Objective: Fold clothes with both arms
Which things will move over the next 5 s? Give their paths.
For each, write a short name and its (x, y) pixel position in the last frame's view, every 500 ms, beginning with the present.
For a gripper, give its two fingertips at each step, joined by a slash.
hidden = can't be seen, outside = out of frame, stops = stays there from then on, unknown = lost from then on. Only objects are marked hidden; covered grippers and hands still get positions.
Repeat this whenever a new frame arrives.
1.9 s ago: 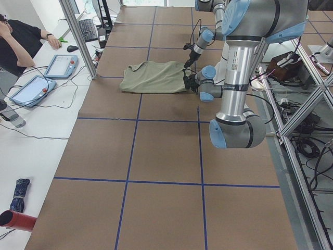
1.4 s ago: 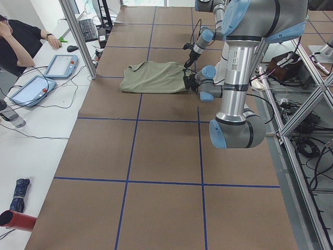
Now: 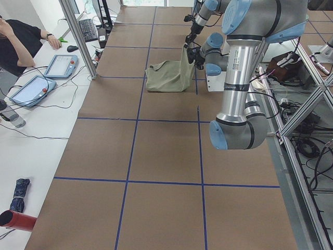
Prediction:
olive green shirt: (171, 75) (168, 76) (164, 77) (162, 77) stops
robot's left gripper: (194, 66)/(194, 65) (174, 72)/(174, 72) (156, 76)/(156, 76) (151, 80)/(151, 79) (150, 83)/(150, 80) (149, 83)/(151, 73) stops
robot's right gripper: (184, 48)/(184, 48) (169, 55)/(169, 55) (161, 60)/(162, 60) (155, 64)/(156, 63) (151, 65)/(152, 64) (150, 66)/(155, 61) (157, 71)/(161, 65) (156, 73)/(159, 66) (140, 66)/(144, 58) (135, 62)/(139, 55) (144, 69)/(147, 62)

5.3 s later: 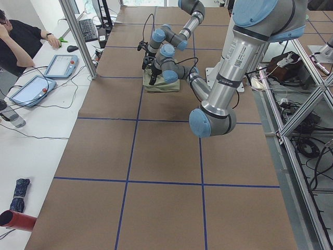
robot's left gripper: (150, 84)/(153, 74) (150, 84)/(153, 74) (150, 84)/(153, 74) (150, 84)/(153, 74) (150, 84)/(153, 73) (152, 82)/(155, 72) (152, 89)/(157, 79) (136, 112)/(146, 103) (139, 147)/(149, 134) (147, 165)/(153, 149) (150, 172)/(158, 155)
robot's right gripper: (149, 69)/(152, 61) (156, 71)/(157, 62) (154, 69)/(154, 62) (151, 65)/(151, 60) (142, 54)/(142, 53) (141, 55)/(141, 48) (141, 37)/(140, 30) (146, 17)/(143, 11) (159, 10)/(157, 5) (166, 8)/(164, 4) (166, 7)/(165, 2)

